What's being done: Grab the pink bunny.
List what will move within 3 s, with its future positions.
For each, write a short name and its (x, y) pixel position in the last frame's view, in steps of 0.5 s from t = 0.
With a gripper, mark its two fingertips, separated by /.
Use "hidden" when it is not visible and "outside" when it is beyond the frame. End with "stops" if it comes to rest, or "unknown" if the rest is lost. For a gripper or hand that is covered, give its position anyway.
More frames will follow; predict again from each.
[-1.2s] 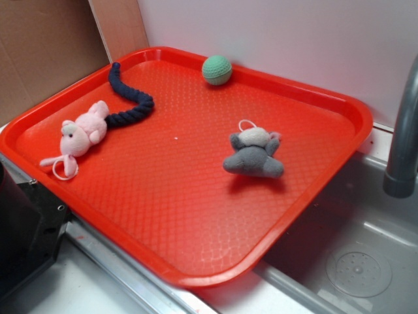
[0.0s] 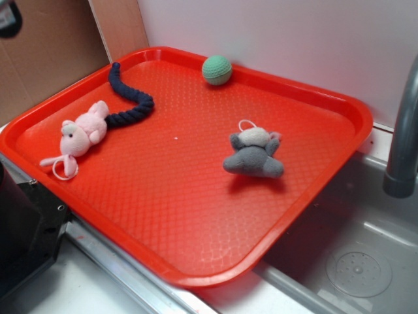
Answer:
pink plush bunny: (80, 135) (80, 135) (79, 135) (75, 134) (67, 110) (55, 50) (52, 9)
robot's right gripper: outside/(8, 27) outside/(36, 86) (59, 120)/(97, 129) (77, 138)/(106, 147) (68, 124)/(94, 131) (67, 57)/(91, 58) (93, 8)/(121, 9)

